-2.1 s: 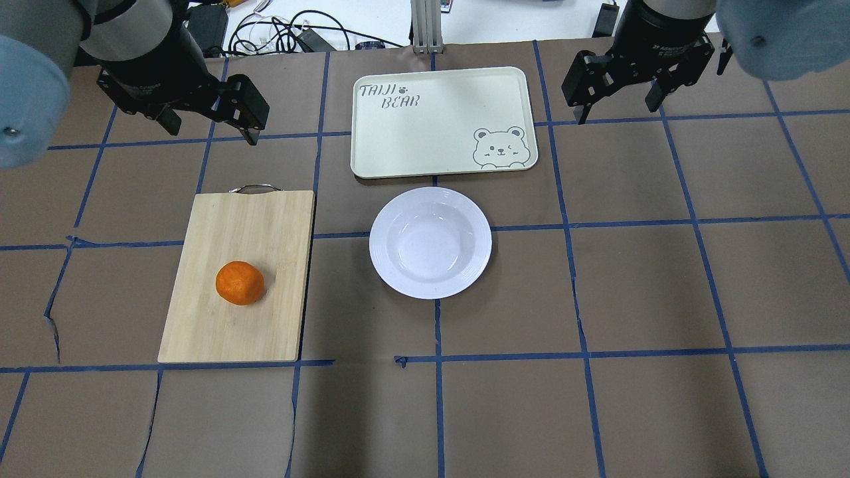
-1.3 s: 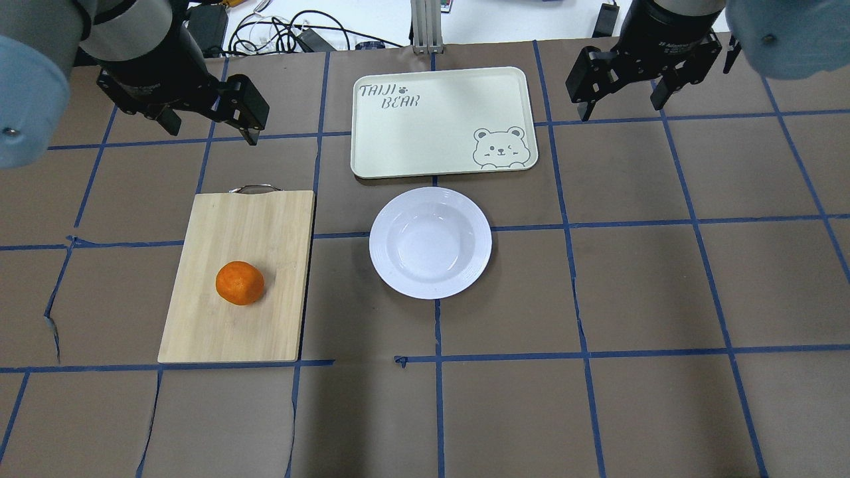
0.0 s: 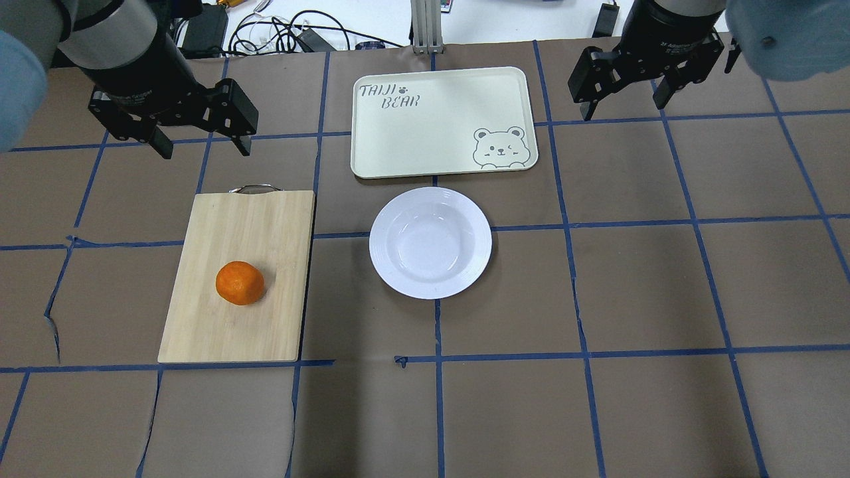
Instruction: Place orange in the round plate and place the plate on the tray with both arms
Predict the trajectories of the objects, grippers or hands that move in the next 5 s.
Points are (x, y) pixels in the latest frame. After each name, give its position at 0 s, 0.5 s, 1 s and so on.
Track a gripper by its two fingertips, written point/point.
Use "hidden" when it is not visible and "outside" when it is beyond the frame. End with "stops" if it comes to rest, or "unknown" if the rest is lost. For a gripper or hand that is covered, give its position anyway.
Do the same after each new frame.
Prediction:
orange: (240, 283) (240, 283) (240, 283) (240, 283) (240, 283) (244, 274) (260, 251) (323, 248) (409, 252) (421, 243) (426, 236)
robot's left gripper: (173, 153)/(245, 149) (173, 161)/(244, 158) (181, 208)/(248, 206) (190, 270)/(242, 281) (215, 282)/(260, 298) (226, 283)/(258, 295) (238, 258)/(273, 264) (318, 258)/(356, 251) (410, 271)/(443, 253) (427, 267)/(460, 250) (403, 238)/(449, 220)
robot's right gripper: (587, 114)/(654, 104) (587, 115)/(654, 104) (587, 116)/(654, 105) (586, 116)/(653, 106) (586, 117)/(653, 106) (585, 117)/(652, 106) (586, 117)/(652, 106) (586, 117)/(652, 107) (586, 118)/(652, 107) (571, 119)/(635, 111) (574, 113)/(637, 105)

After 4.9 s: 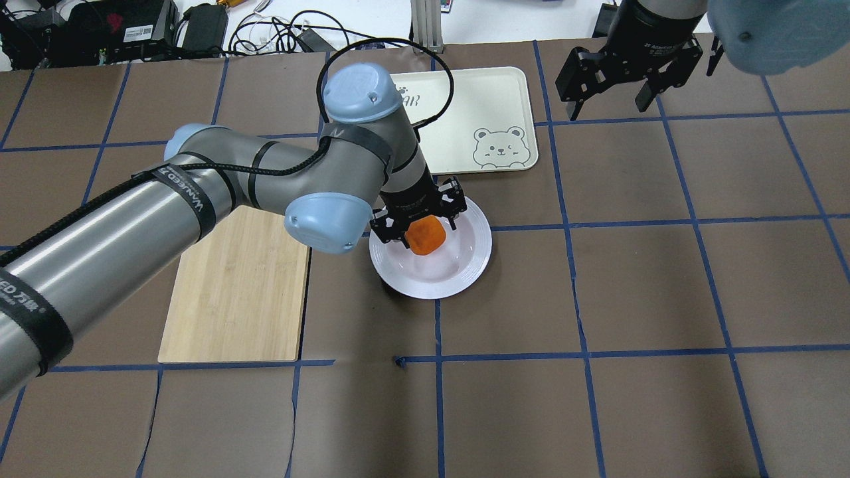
orange: (425, 235) (430, 239) (432, 241) (439, 248) (443, 253) (444, 254) (442, 253) (439, 252) (434, 243) (422, 219) (409, 173)
white round plate: (430, 243) (430, 243) (430, 243) (430, 243) (430, 243) (430, 243) (430, 243) (430, 243) (430, 239) (430, 221) (429, 188)
robot's left gripper: (412, 243)/(451, 227) (385, 218)/(439, 199) (306, 173)/(375, 166) (256, 152)/(329, 156) (208, 123)/(278, 134) (205, 126)/(274, 129) (198, 142)/(269, 142) stops
robot's right gripper: (572, 116)/(635, 108) (574, 112)/(638, 104) (539, 132)/(595, 130) (498, 183)/(543, 191) (474, 207)/(516, 217) (464, 225)/(504, 234) (459, 234)/(495, 241) (459, 240)/(484, 245) (466, 242)/(472, 244) (466, 223)/(469, 224) (465, 198)/(468, 199)

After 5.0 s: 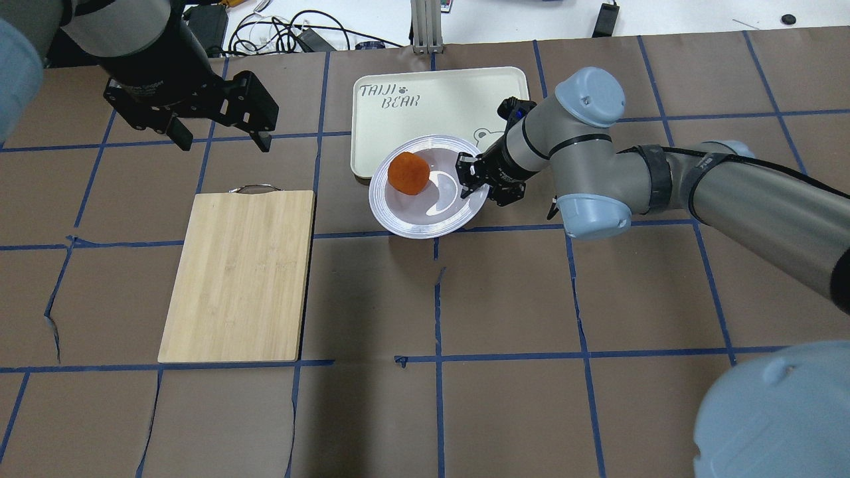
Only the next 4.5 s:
orange: (409, 173) (404, 128) (418, 123) (430, 119) (439, 115) (456, 122) stops
white round plate: (429, 187) (427, 136) (435, 120) (445, 110) (453, 108) stops
robot's right gripper: (465, 198)/(468, 199) (461, 142)/(464, 143) (463, 114)/(465, 115) (474, 120)/(477, 123) (492, 104)/(507, 114) (527, 80)/(563, 95) (571, 81)/(623, 89) (565, 122)/(638, 115) (583, 129)/(652, 112) (580, 122)/(649, 108)

